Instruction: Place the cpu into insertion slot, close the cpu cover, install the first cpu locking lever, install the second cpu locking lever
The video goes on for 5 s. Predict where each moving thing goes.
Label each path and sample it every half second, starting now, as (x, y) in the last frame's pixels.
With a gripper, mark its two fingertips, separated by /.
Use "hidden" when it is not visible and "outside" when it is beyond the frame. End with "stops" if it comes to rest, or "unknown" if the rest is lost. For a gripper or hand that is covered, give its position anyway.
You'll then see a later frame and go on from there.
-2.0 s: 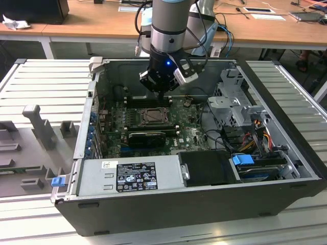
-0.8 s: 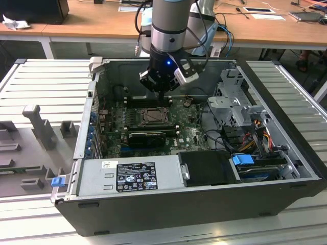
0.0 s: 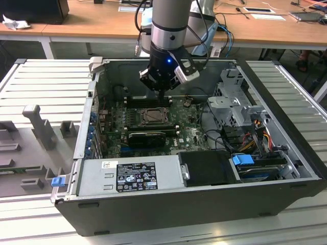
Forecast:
gripper: (161, 100)/(160, 100) (161, 102)/(161, 102) (161, 103)/(161, 103) (161, 104)/(161, 104) (162, 105)/(161, 105) (162, 106)/(161, 106) (162, 107)/(162, 107) stops

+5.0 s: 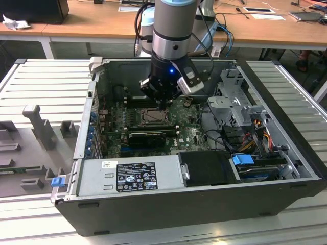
gripper: (162, 109)/(162, 109) (162, 110)/(162, 110) (162, 110)/(162, 110) (162, 111)/(162, 111) (163, 112)/(162, 112) (163, 113)/(162, 113) (163, 114)/(162, 114) (162, 116)/(161, 116) (158, 118)/(158, 118) (154, 119)/(153, 119) (153, 120)/(153, 120)

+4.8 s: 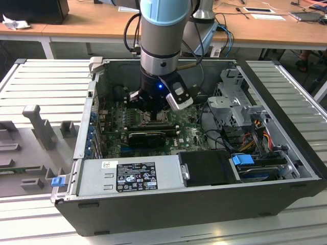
gripper: (153, 119)/(153, 119) (152, 122)/(152, 122) (148, 121)/(148, 121) (147, 122)/(147, 122) (147, 122)/(146, 122) (146, 123)/(146, 123) (146, 123)/(145, 123) (146, 124)/(145, 124) (145, 124)/(145, 124) (145, 124)/(145, 124) (143, 124)/(142, 124)

